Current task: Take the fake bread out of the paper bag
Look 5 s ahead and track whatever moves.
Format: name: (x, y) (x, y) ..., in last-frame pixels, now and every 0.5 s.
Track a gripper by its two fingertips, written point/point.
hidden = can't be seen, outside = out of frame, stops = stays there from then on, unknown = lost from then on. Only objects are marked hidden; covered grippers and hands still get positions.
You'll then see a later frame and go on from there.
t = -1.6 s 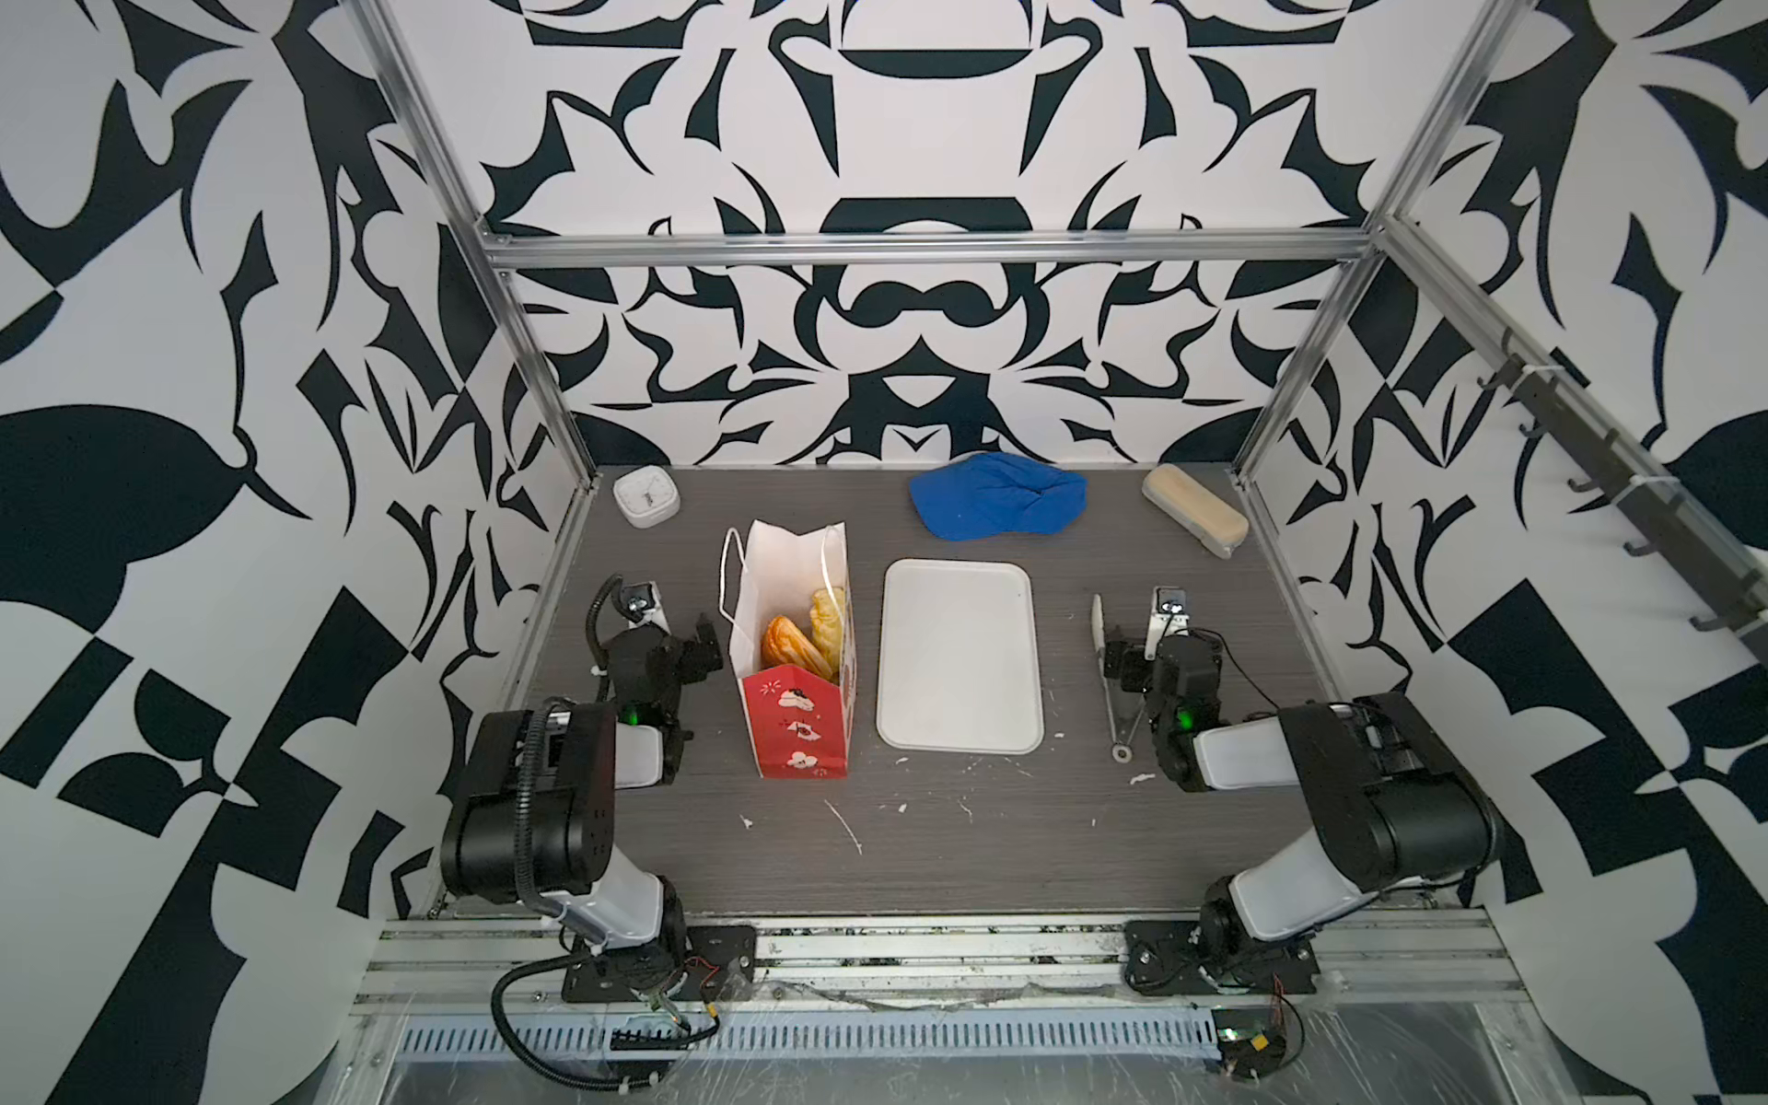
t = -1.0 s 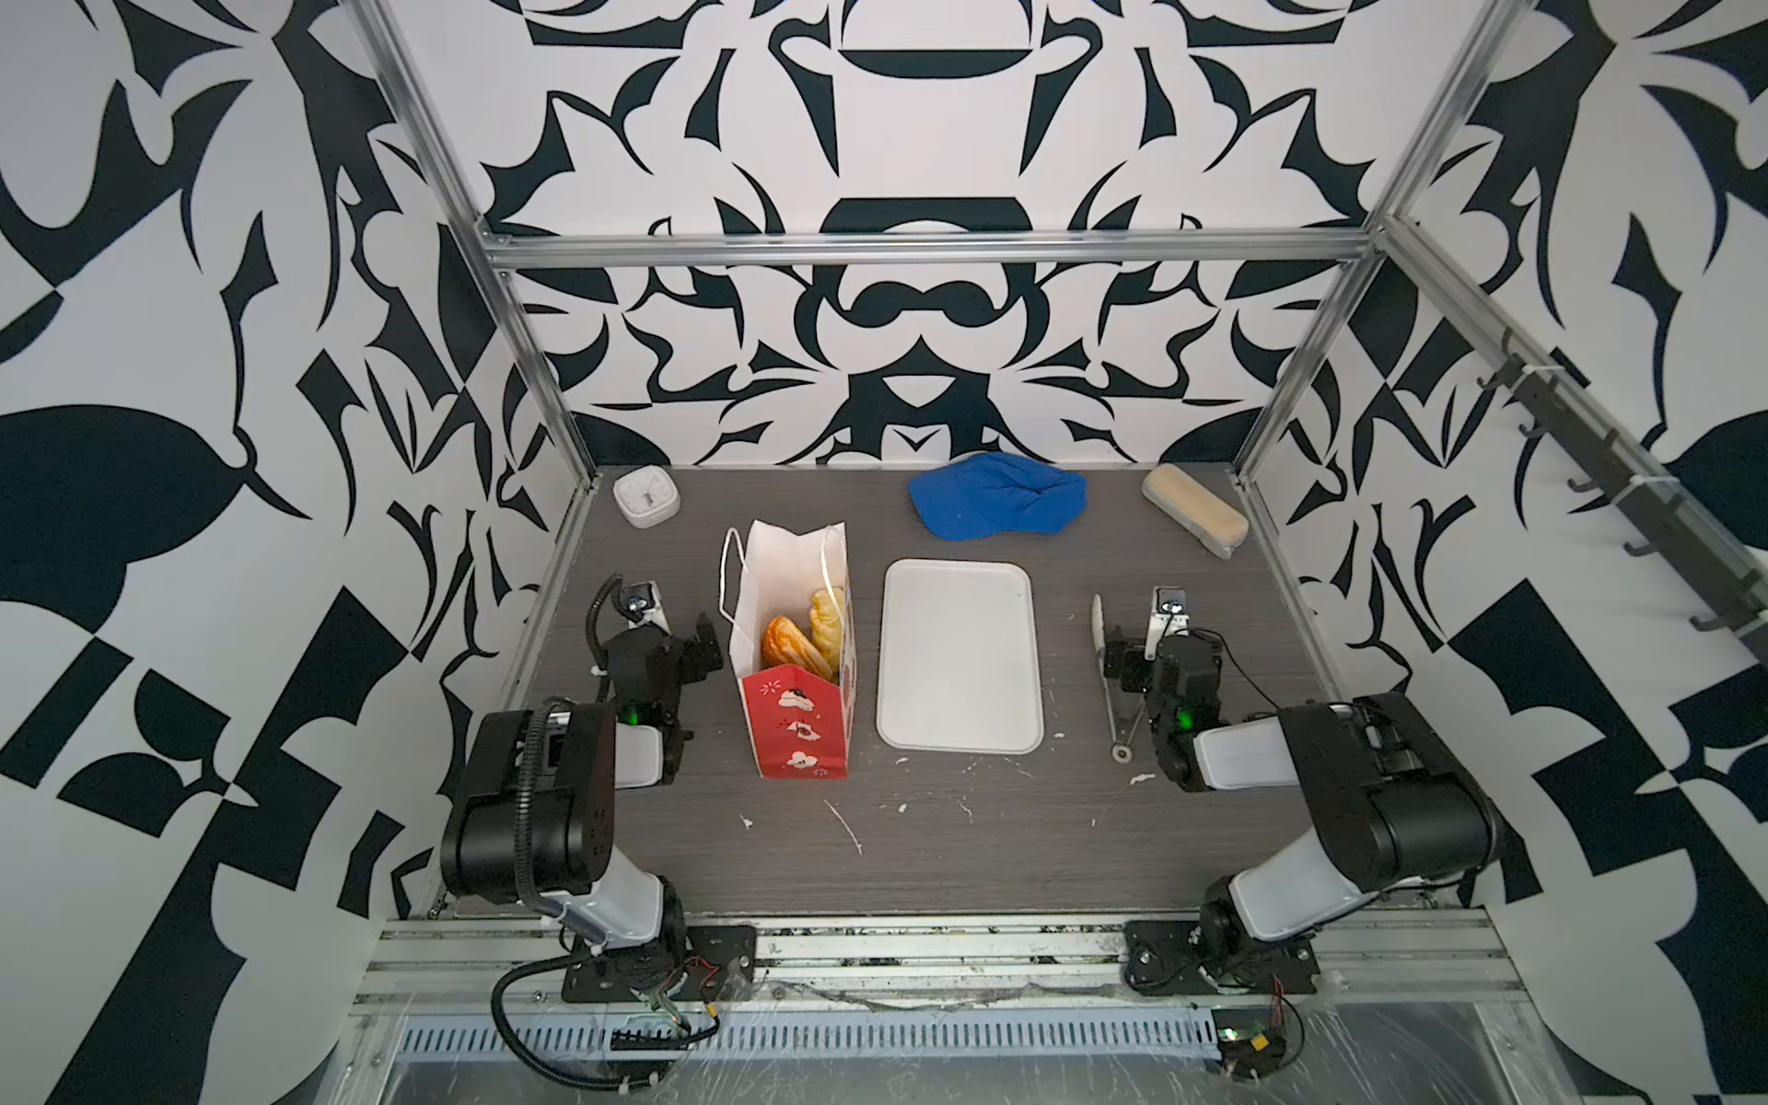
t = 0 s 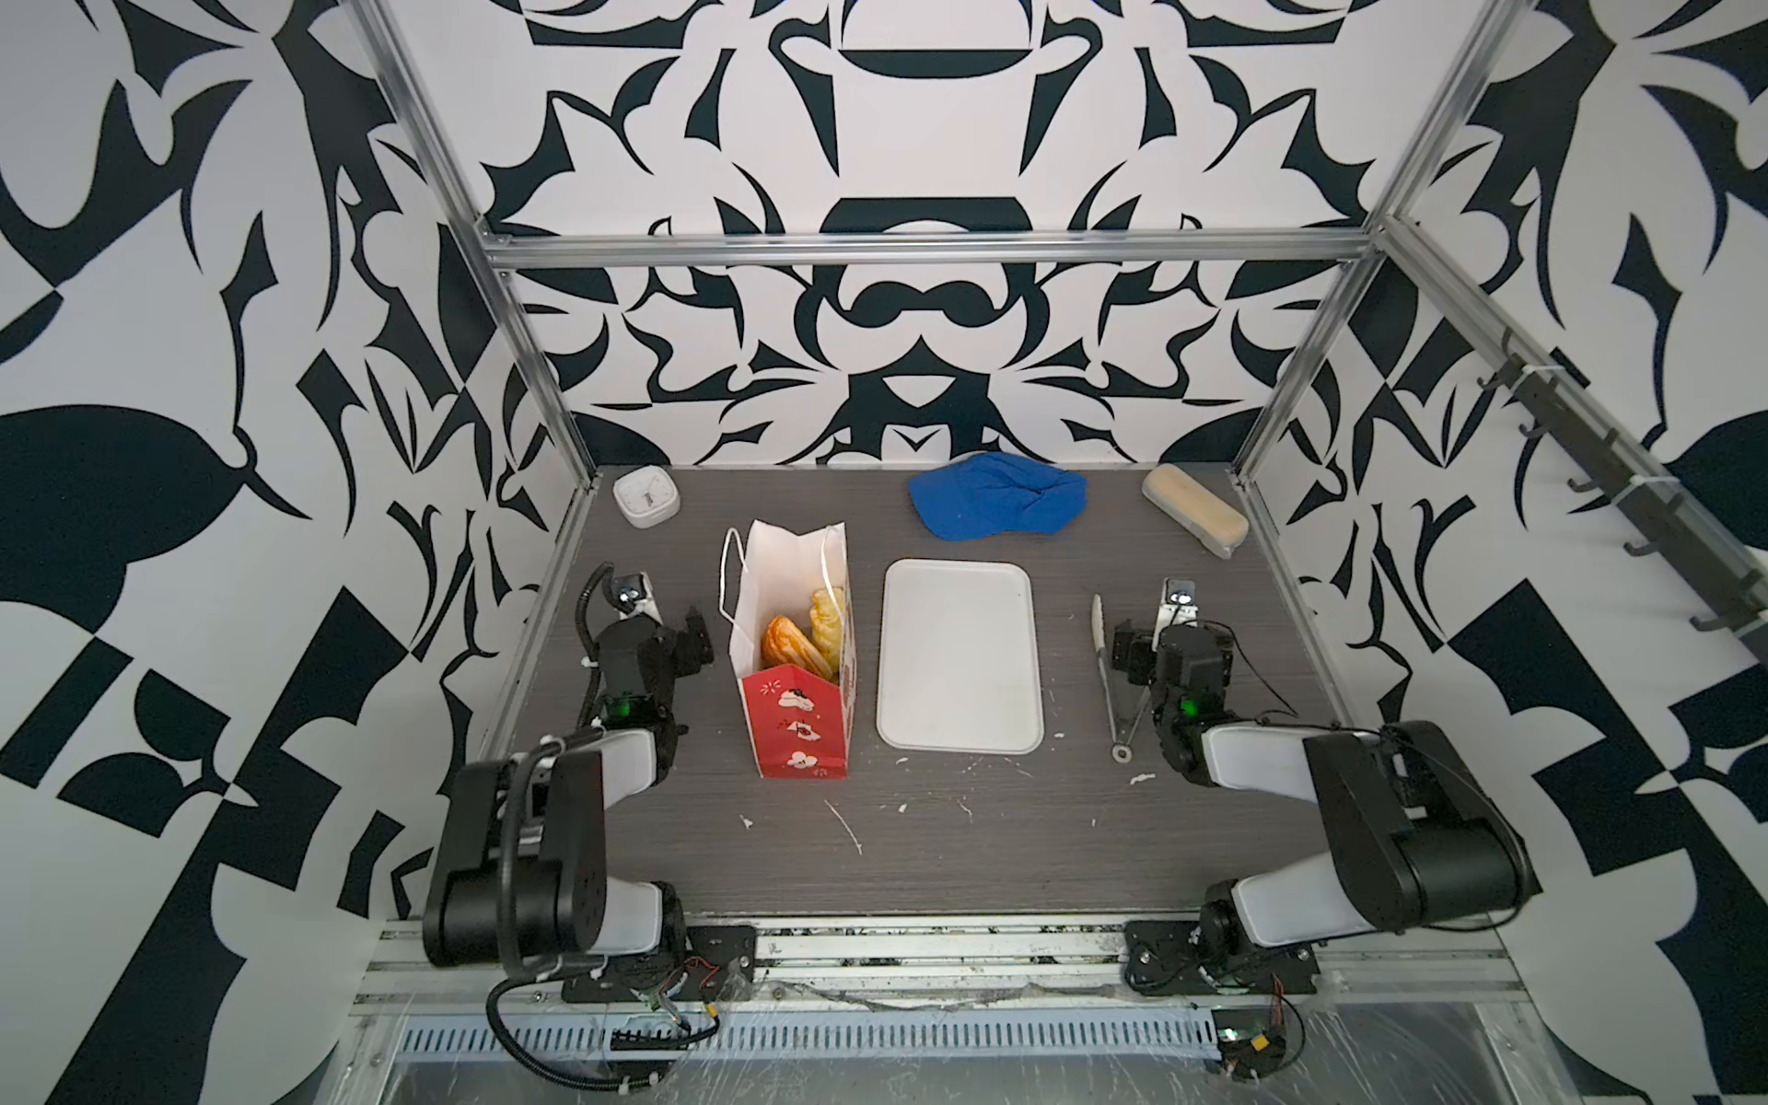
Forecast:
red and white paper bag: (793, 652) (793, 652) (793, 652) (793, 652) (793, 652) (789, 633) (770, 590) (773, 556) (805, 563) (794, 575) (790, 583)
orange triangular bread: (793, 649) (793, 649) (793, 649) (793, 649) (793, 649) (785, 631) (776, 613) hidden hidden hidden hidden
yellow twisted bread: (826, 627) (826, 627) (826, 627) (826, 627) (826, 627) (818, 613) (795, 573) (790, 544) (815, 561) hidden hidden
robot's left gripper: (626, 621)/(690, 608) (563, 552)/(623, 523) (665, 611)/(715, 596) (719, 631)/(773, 624) (728, 607)/(762, 601) (747, 597)/(749, 597) (728, 507)/(730, 507) (746, 489)/(748, 490) (825, 517)/(827, 517) (832, 547)/(834, 548) (833, 557)/(835, 557)
robot's right gripper: (1131, 622)/(1202, 628) (1132, 594)/(1206, 607) (1108, 628)/(1179, 638) (1102, 633)/(1172, 643) (1101, 640)/(1170, 650) (1100, 641)/(1169, 651) (1100, 641)/(1169, 651) (1107, 648)/(1178, 657) (1127, 670)/(1202, 685) (1121, 691)/(1192, 708) (1096, 691)/(1159, 703)

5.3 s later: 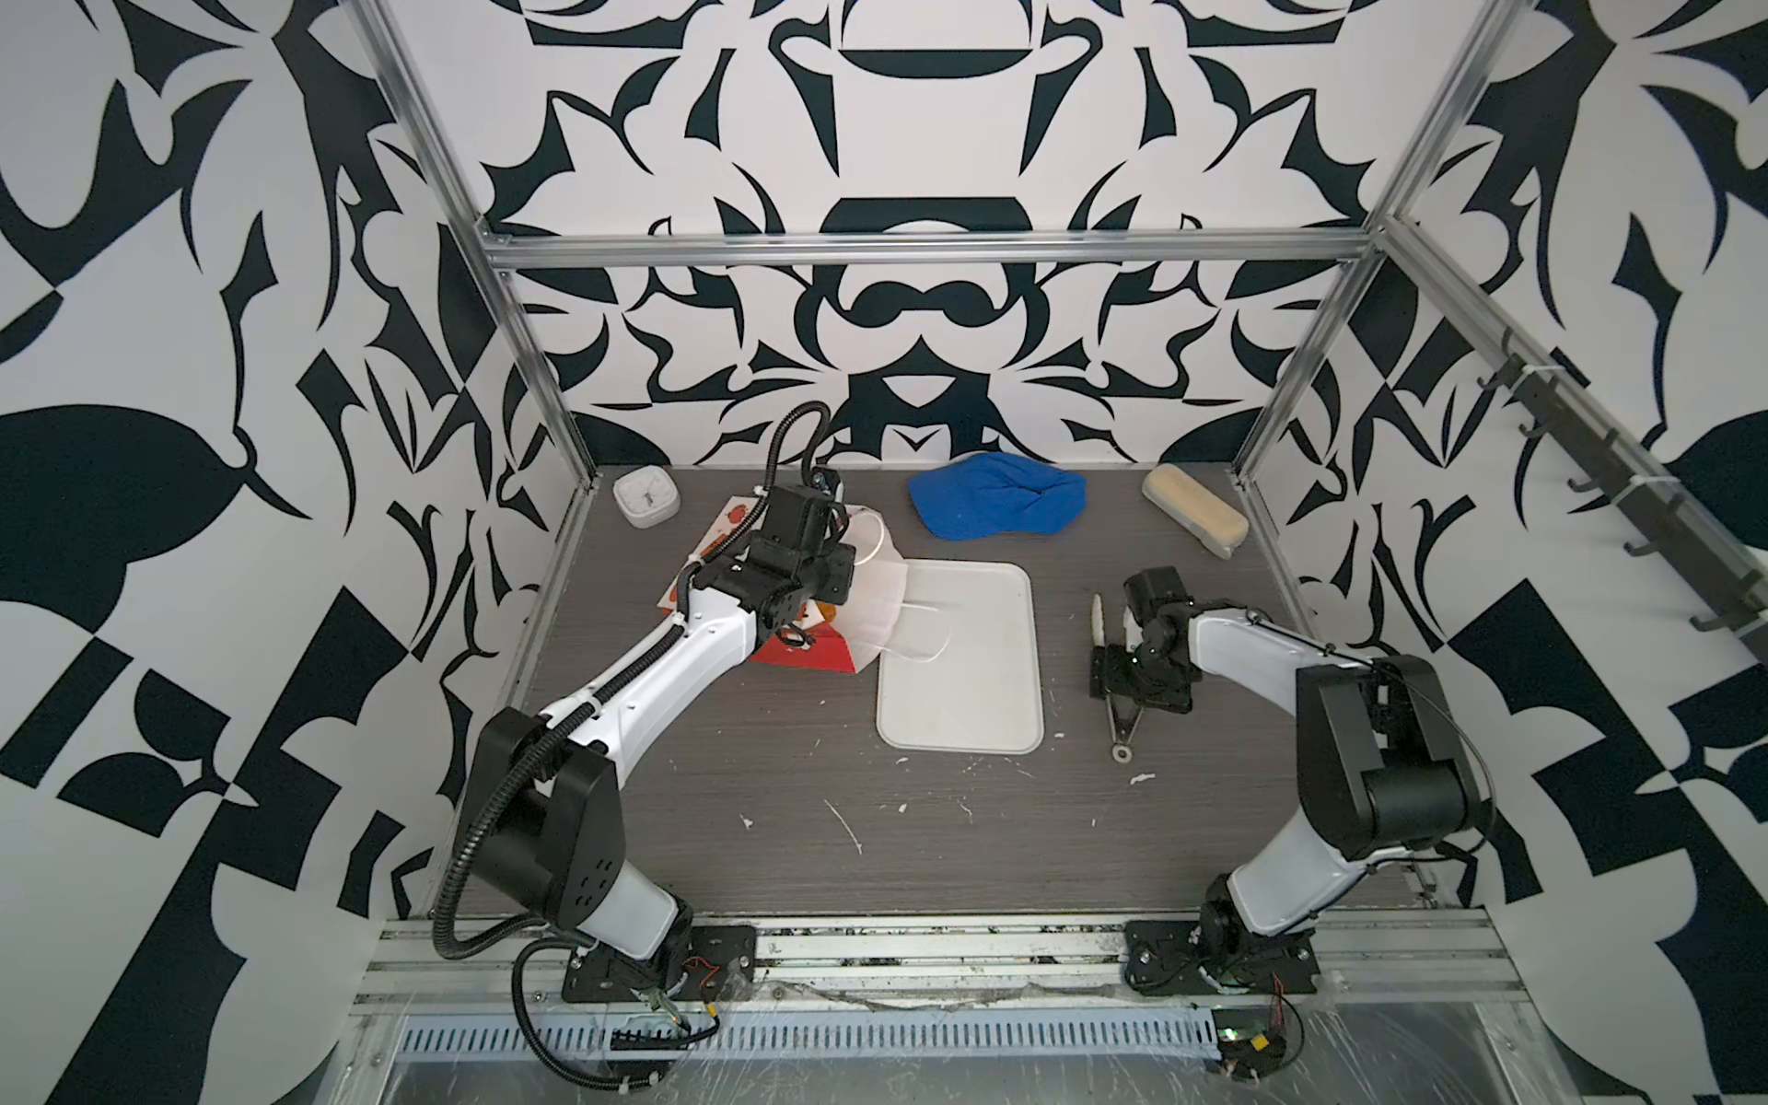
red and white paper bag: (790, 586) (790, 588) (790, 591) (787, 606) (789, 620) (800, 627) stops
metal tongs with white tips: (1116, 677) (1122, 682) (1030, 677) (923, 710) (901, 698) (903, 691) (907, 683) (901, 685) (892, 688) (888, 686) (910, 685)
robot's left gripper: (831, 555)/(833, 555) (833, 562)/(834, 563) (834, 568)/(835, 569) (831, 586)/(832, 587) (836, 601)/(838, 602) (838, 607)/(839, 608) stops
robot's right gripper: (1093, 693)/(1147, 702) (1112, 695)/(1124, 698) (1014, 697)/(1025, 695) (923, 742)/(933, 735) (891, 718)/(908, 706) (900, 711)/(920, 696) (907, 702)/(928, 684) (898, 706)/(919, 687) (898, 715)/(918, 695) (890, 709)/(905, 695) (904, 695)/(914, 684)

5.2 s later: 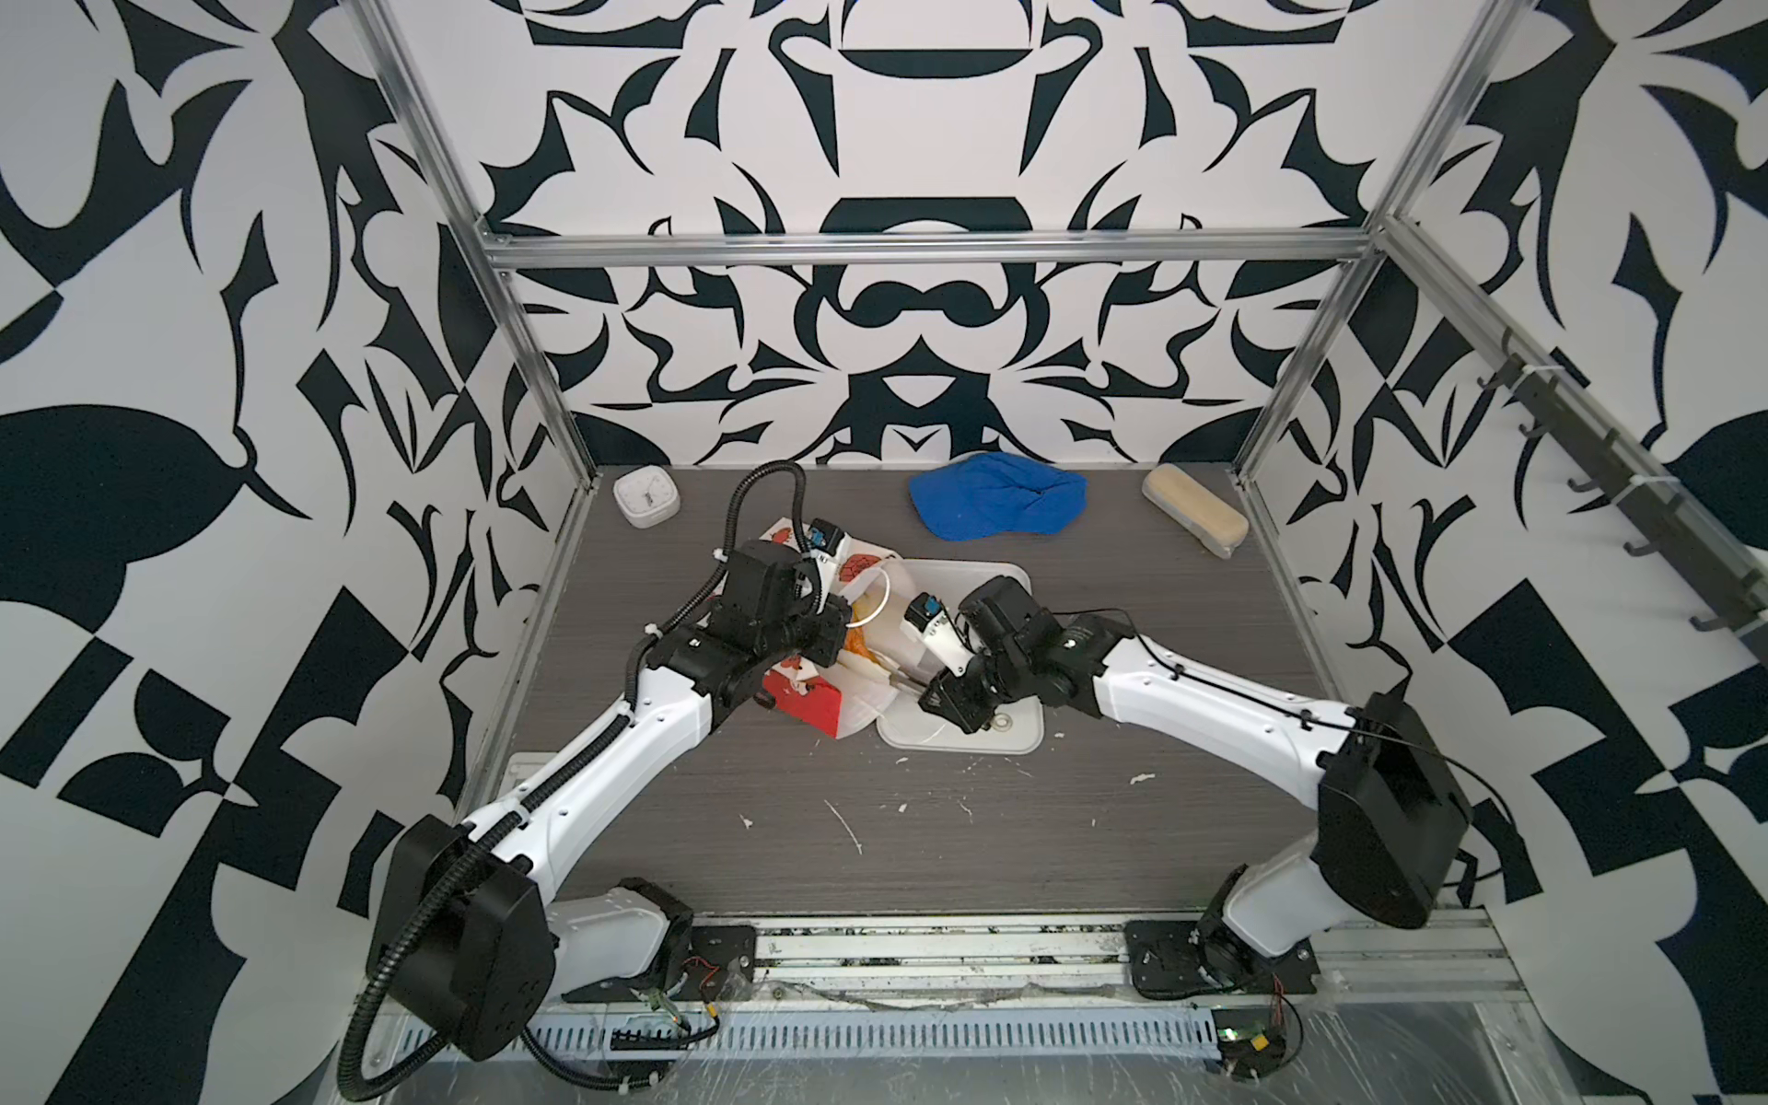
orange triangular bread: (848, 638) (923, 618) (982, 607) (982, 625) (998, 634) (1001, 656) (1001, 680) (994, 691) (990, 682) stops
metal tongs with white tips: (925, 685) (996, 696) (1049, 705) (1037, 706) (1043, 702) (1049, 719) (1046, 740) (1031, 749) (1027, 735) (1033, 729) (1042, 722)
robot's left gripper: (842, 602)/(844, 603) (830, 590)/(832, 591) (816, 583)/(818, 583) (811, 582)/(812, 582) (817, 584)/(819, 585) (818, 584)/(820, 584) stops
robot's right gripper: (923, 704)/(933, 693) (989, 730)/(1001, 721) (1055, 720)/(1068, 715) (1030, 712)/(1044, 711) (1034, 713)/(1059, 714) (1036, 733)/(1060, 736) (1036, 765)/(1058, 773) (1025, 762)/(1044, 776) (1017, 736)/(1035, 753) (1022, 721)/(1037, 744) (1032, 727)/(1048, 753)

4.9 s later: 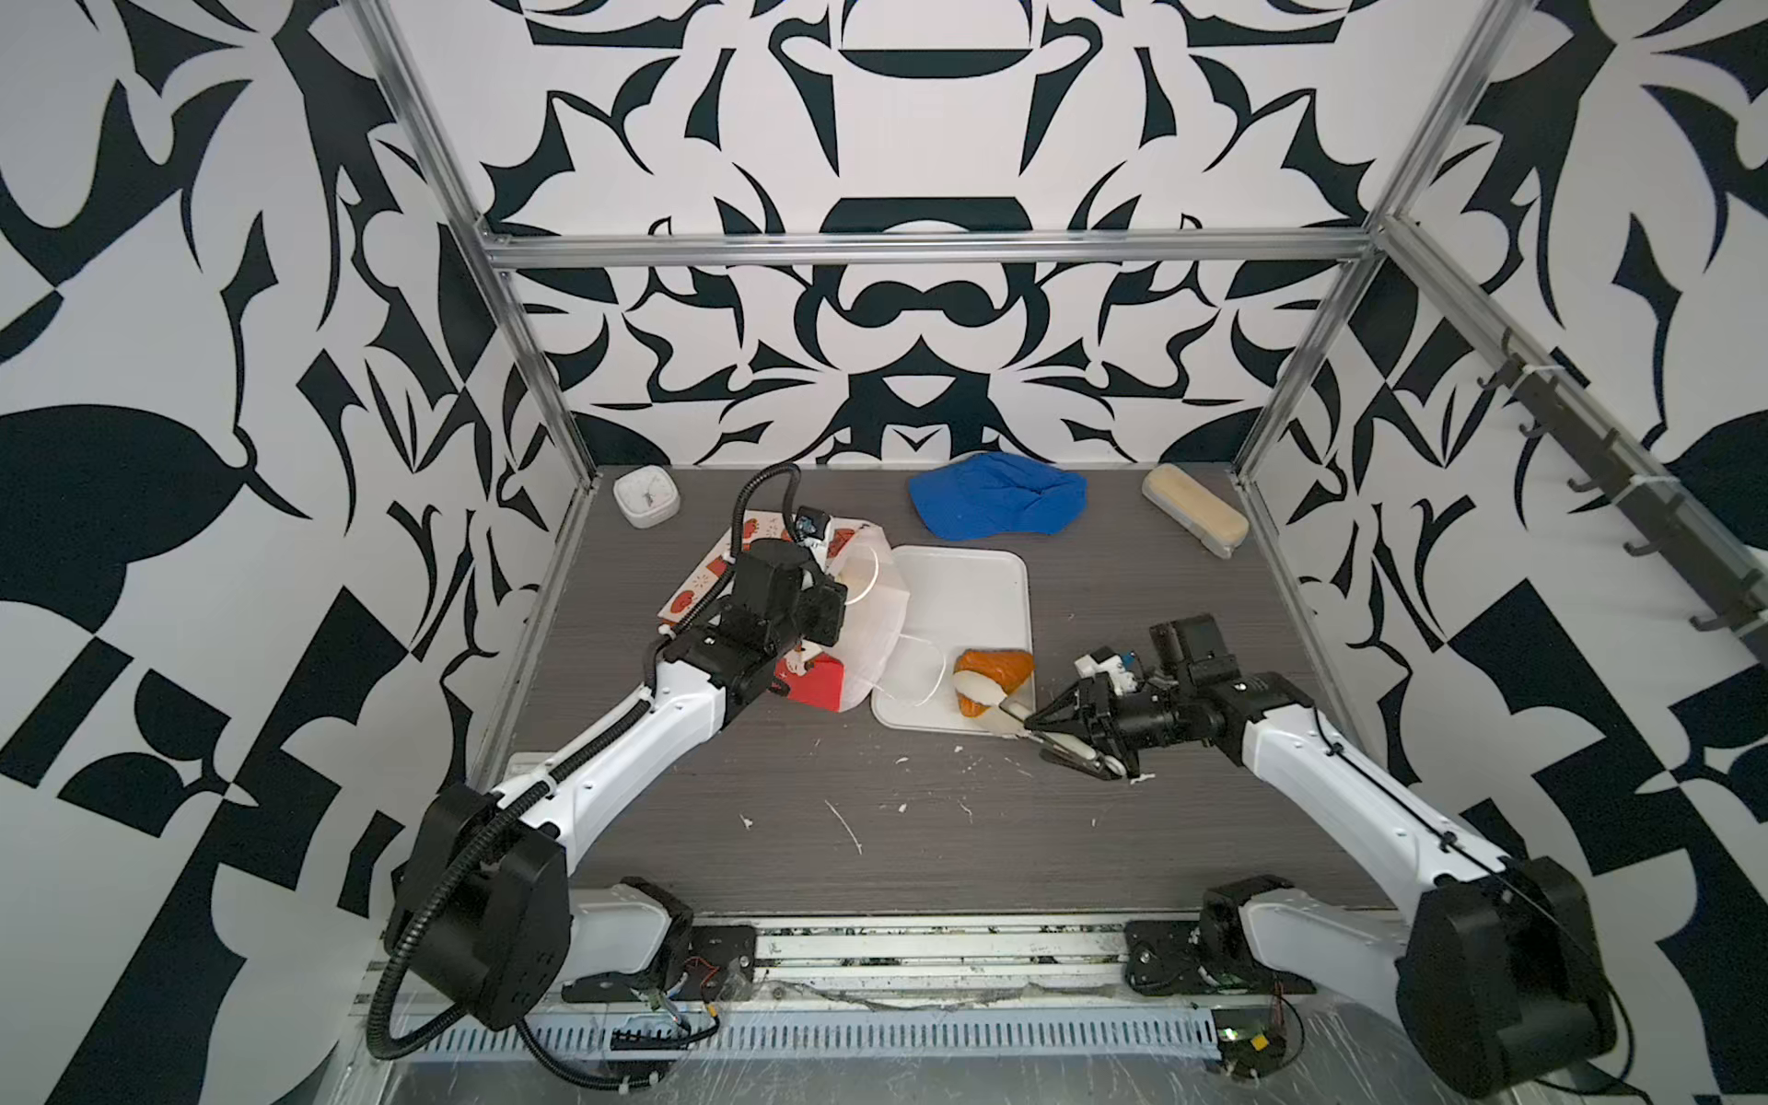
orange triangular bread: (992, 680) (996, 652) (1000, 624) (997, 621) (994, 618) (993, 616) (994, 616) hidden hidden (994, 616) (994, 616)
metal tongs with white tips: (1042, 727) (1043, 706) (1044, 685) (1044, 681) (1044, 677) (1037, 668) (1004, 660) (941, 667) (915, 647) (892, 638) (880, 635)
robot's right gripper: (1027, 725)/(1041, 753) (1045, 735)/(1062, 753) (1033, 692)/(1049, 705) (1015, 670)/(1037, 685) (1028, 662)/(1050, 678) (1050, 682)/(1073, 696) (989, 689)/(1014, 678) (938, 694)/(962, 678) (932, 665)/(954, 639) (919, 659)/(938, 629) (914, 654)/(931, 624)

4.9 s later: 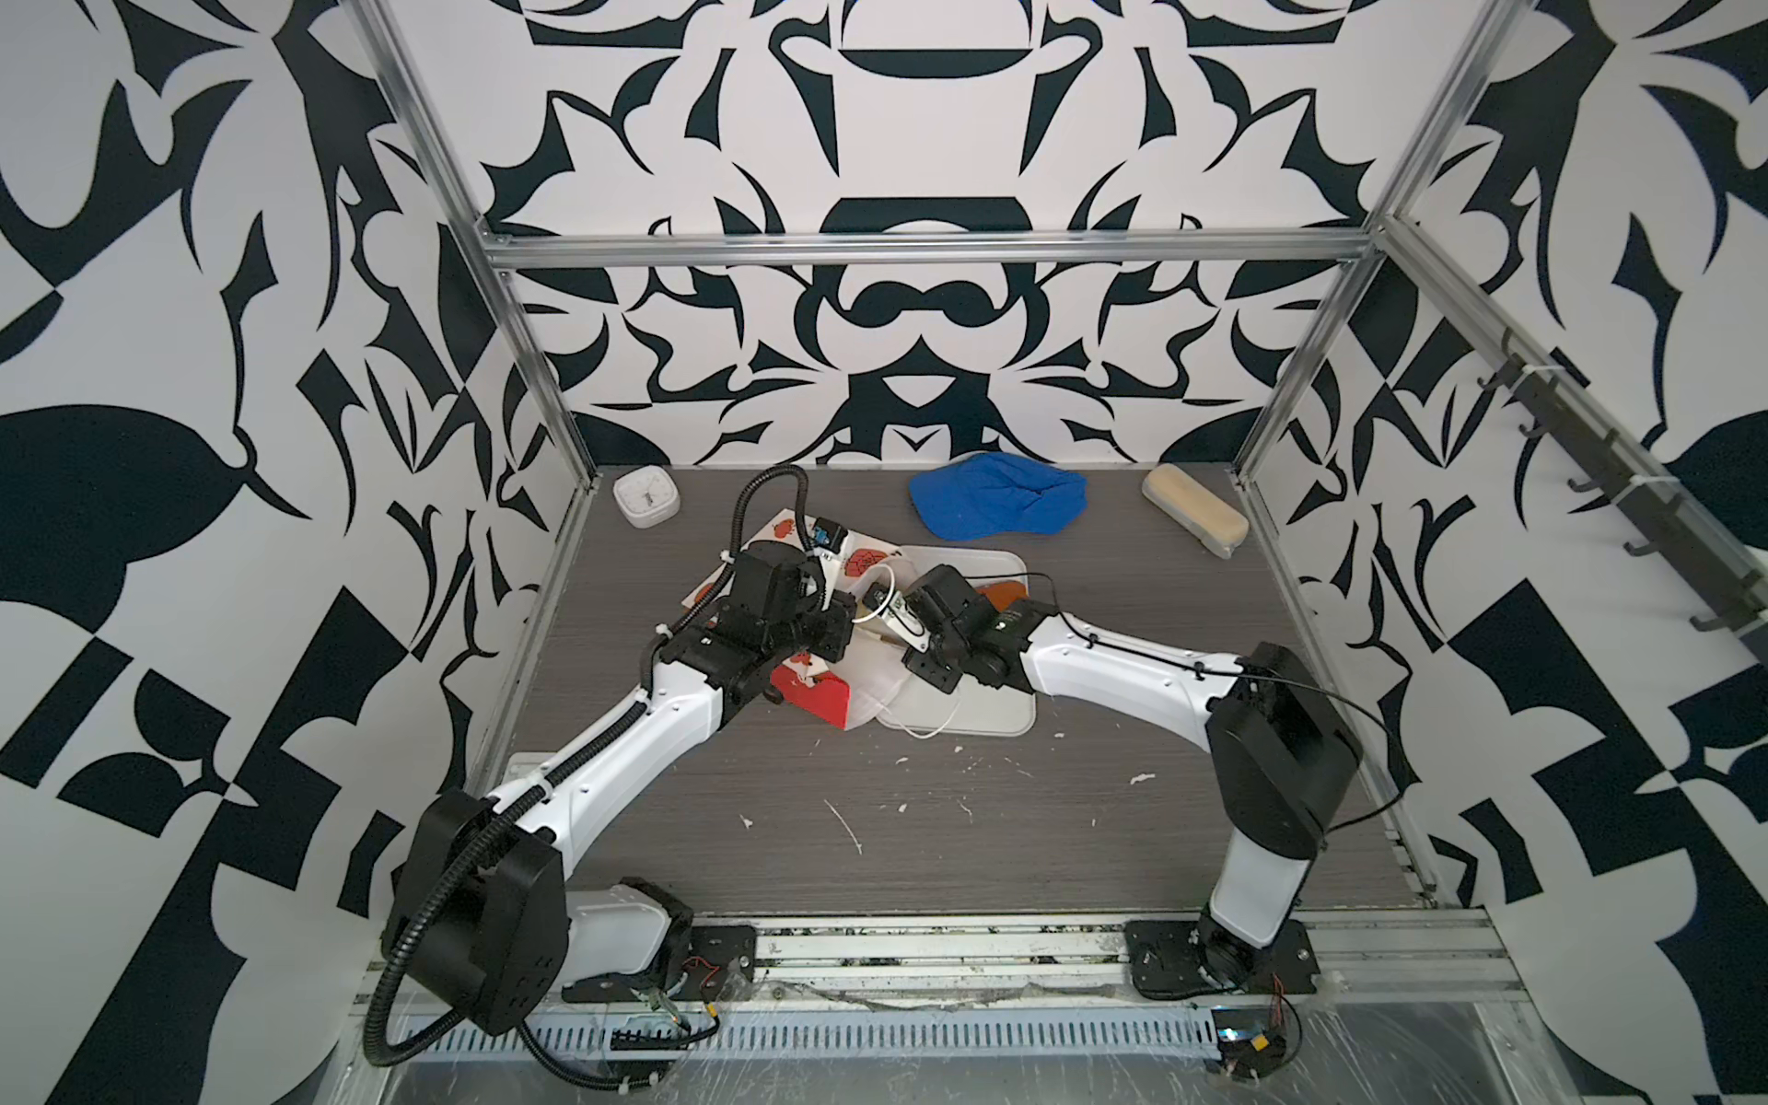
robot's left gripper: (852, 599)/(855, 601) (852, 599)/(855, 601) (853, 596)/(856, 598) (870, 585)/(872, 586) (883, 578)/(885, 578) (849, 575)/(851, 575) (858, 571)/(860, 572) (881, 568)/(882, 568) (843, 573)/(845, 573) (840, 579)/(841, 579) (829, 579)/(831, 579)
robot's right gripper: (917, 654)/(934, 624) (915, 651)/(927, 630) (921, 649)/(932, 631) (957, 670)/(968, 653) (948, 673)/(960, 658) (911, 650)/(922, 638) (938, 670)/(950, 658) (943, 677)/(956, 666) (896, 654)/(909, 645) (891, 662)/(904, 654) (889, 673)/(903, 664)

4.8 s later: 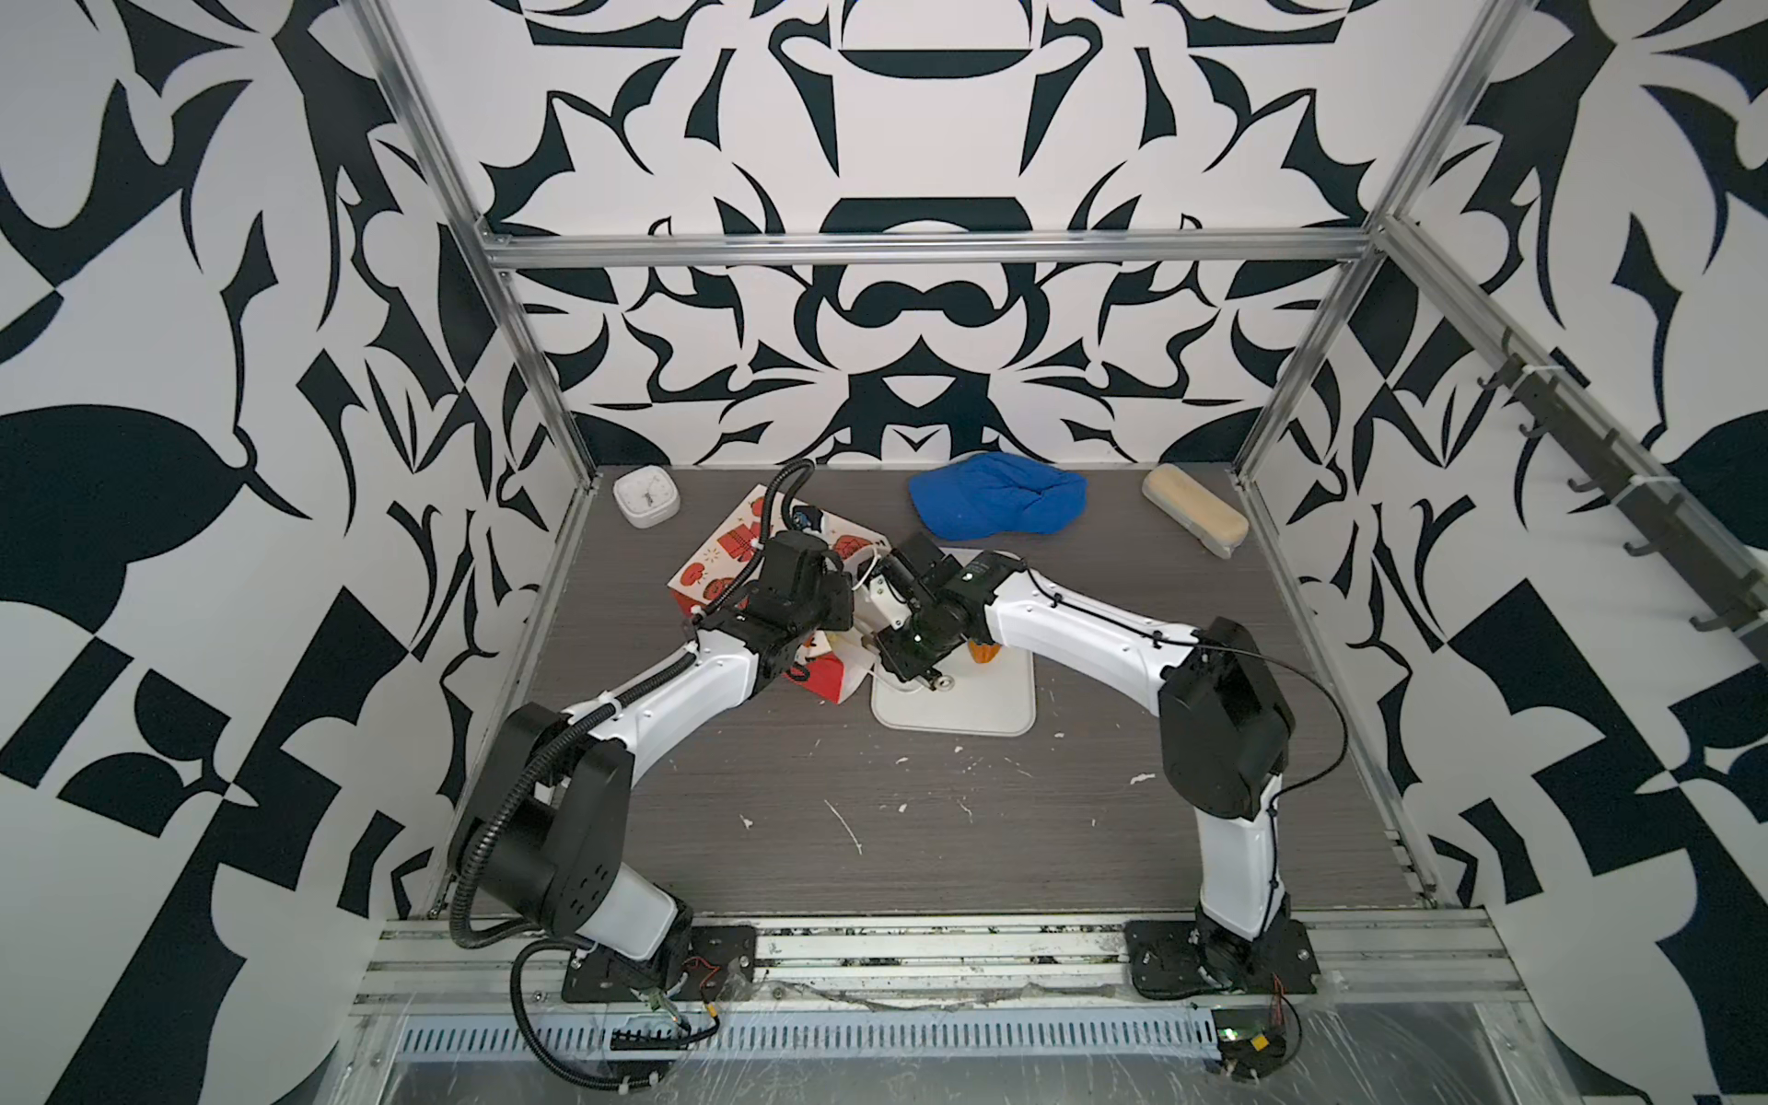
red and white paper bag: (793, 591) (786, 593) (779, 594) (775, 597) (765, 605) (763, 605) (763, 605) (761, 608) (760, 612) (767, 620) (772, 629)
yellow twisted bread: hidden hidden (881, 619) (934, 595) (937, 597) (920, 592) stops
metal tongs with white tips: (865, 630) (907, 644) (950, 657) (1006, 652) (995, 646) (970, 646) (978, 655) (956, 657) (926, 657) (884, 670) (863, 667)
robot's left gripper: (833, 581)/(835, 581) (828, 583)/(830, 583) (824, 583)/(826, 583) (814, 572)/(816, 572) (793, 569)/(795, 569) (789, 568)/(791, 568) (789, 569)/(791, 569) (792, 575)/(794, 575) (795, 584)/(797, 584) (809, 600)/(812, 600) (809, 617)/(811, 618)
robot's right gripper: (888, 664)/(900, 656) (905, 679)/(918, 671) (958, 677)/(972, 669) (1025, 664)/(1041, 657) (992, 664)/(1007, 658) (969, 662)/(985, 657) (966, 681)/(995, 674) (977, 658)/(1003, 650) (932, 675)/(951, 663) (881, 716)/(900, 701) (862, 687)/(884, 671)

